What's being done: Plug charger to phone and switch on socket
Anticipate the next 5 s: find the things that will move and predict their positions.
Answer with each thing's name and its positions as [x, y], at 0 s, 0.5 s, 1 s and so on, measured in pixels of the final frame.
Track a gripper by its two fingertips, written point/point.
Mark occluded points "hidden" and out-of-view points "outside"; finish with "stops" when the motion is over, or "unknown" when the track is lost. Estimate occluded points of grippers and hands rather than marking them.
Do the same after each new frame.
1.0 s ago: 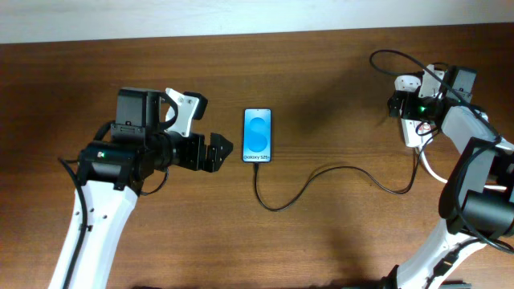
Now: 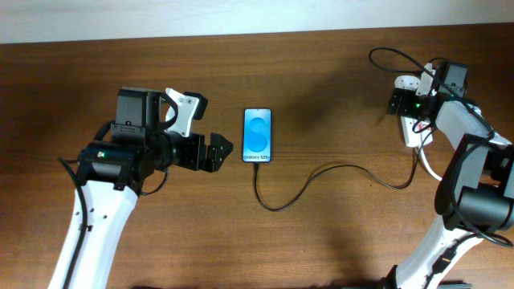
robot's right gripper: [389, 102]/[422, 109] [388, 100]/[421, 107] [387, 100]/[420, 107] [386, 100]/[418, 107] [386, 100]/[418, 107] [384, 101]/[416, 108] [381, 102]/[418, 110] [357, 221]/[398, 206] [351, 194]/[391, 168] [323, 198]/[358, 171] [334, 186]/[373, 168]

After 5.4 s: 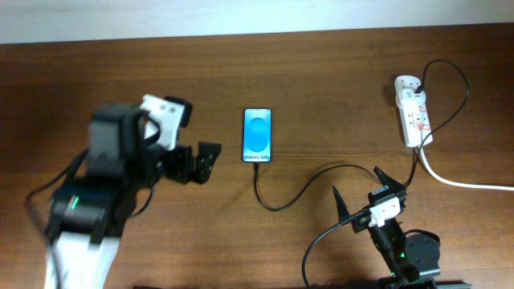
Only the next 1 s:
robot's left gripper: [179, 137]/[219, 147] [117, 187]/[167, 188] [136, 183]/[178, 183]

